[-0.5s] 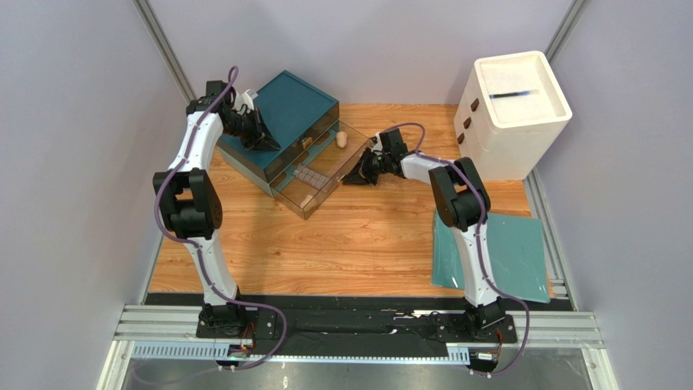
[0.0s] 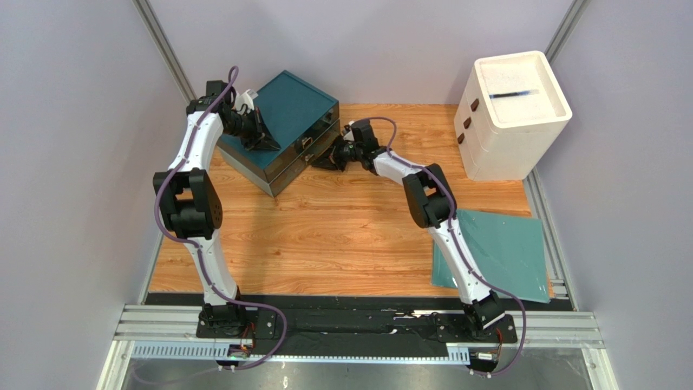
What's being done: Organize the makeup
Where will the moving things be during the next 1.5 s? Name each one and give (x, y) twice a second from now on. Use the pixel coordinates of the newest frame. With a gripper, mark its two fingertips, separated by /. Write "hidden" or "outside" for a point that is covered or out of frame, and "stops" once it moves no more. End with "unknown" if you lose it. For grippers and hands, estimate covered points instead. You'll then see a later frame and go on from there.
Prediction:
robot's left gripper: (280, 148)/(280, 148) (280, 148)/(281, 147) (271, 123)/(285, 117) (280, 126)/(302, 123)
robot's right gripper: (312, 164)/(312, 164) (318, 173)/(319, 173) (345, 127)/(366, 131) (394, 143)/(428, 137)

